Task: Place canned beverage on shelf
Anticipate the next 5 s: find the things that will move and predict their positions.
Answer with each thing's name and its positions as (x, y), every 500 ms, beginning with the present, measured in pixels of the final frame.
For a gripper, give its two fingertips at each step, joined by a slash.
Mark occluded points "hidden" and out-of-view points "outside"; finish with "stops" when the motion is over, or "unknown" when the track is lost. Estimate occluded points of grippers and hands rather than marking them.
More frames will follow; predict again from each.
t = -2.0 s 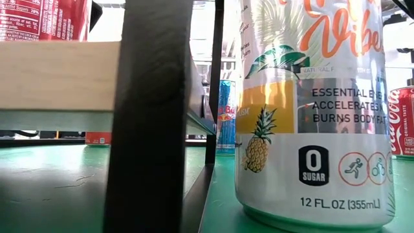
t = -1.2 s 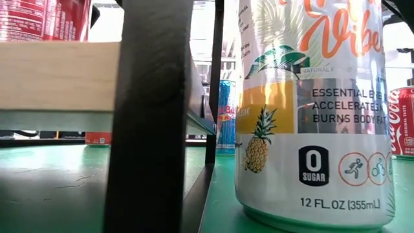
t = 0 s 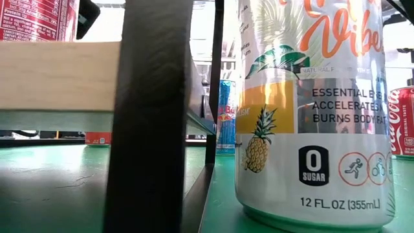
red Coca-Cola can: (35, 13) (32, 13) (29, 13) (26, 13) (21, 14) (19, 16) (19, 16) (19, 16) (19, 16) (17, 16) (14, 16)
right gripper: (0, 14)/(74, 23) (0, 14)/(69, 23) (0, 14)/(65, 23) (0, 14)/(59, 23) (0, 14)/(50, 23) (0, 12)/(47, 21) outside outside outside outside (29, 8)/(43, 12)

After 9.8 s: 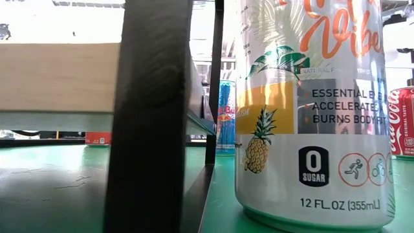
blue Red Bull can: (226, 118) (226, 118) (226, 118) (226, 118) (226, 118) (226, 118) (226, 118) (226, 116) (211, 87) hidden hidden
left gripper: outside outside outside outside outside (92, 8)/(113, 1) (92, 9)/(113, 1) (92, 10)/(113, 1) (91, 11)/(112, 2) (89, 14)/(111, 5) (86, 16)/(109, 5)
right gripper: outside outside outside outside (217, 40)/(247, 39) (212, 76)/(245, 76) (207, 93)/(242, 93) (209, 96)/(239, 96) (197, 66)/(219, 62) outside outside

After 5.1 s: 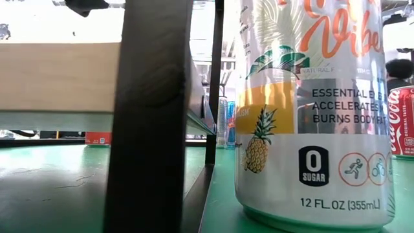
blue Red Bull can: hidden hidden (16, 13) (44, 14) (44, 14) (44, 14) (44, 14) (42, 14) (31, 15) (22, 16) (14, 16)

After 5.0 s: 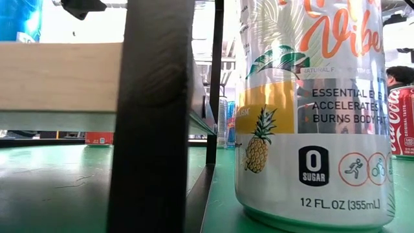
blue Red Bull can: (14, 16) (3, 18) hidden hidden hidden hidden hidden hidden hidden hidden hidden

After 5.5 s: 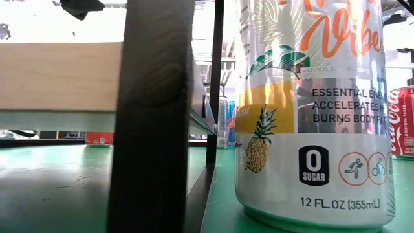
right gripper: outside outside outside outside outside (210, 37)/(243, 36) (213, 88)/(247, 88) (213, 95)/(247, 95) (217, 89)/(250, 90) (221, 83)/(252, 84) (223, 80)/(254, 81)

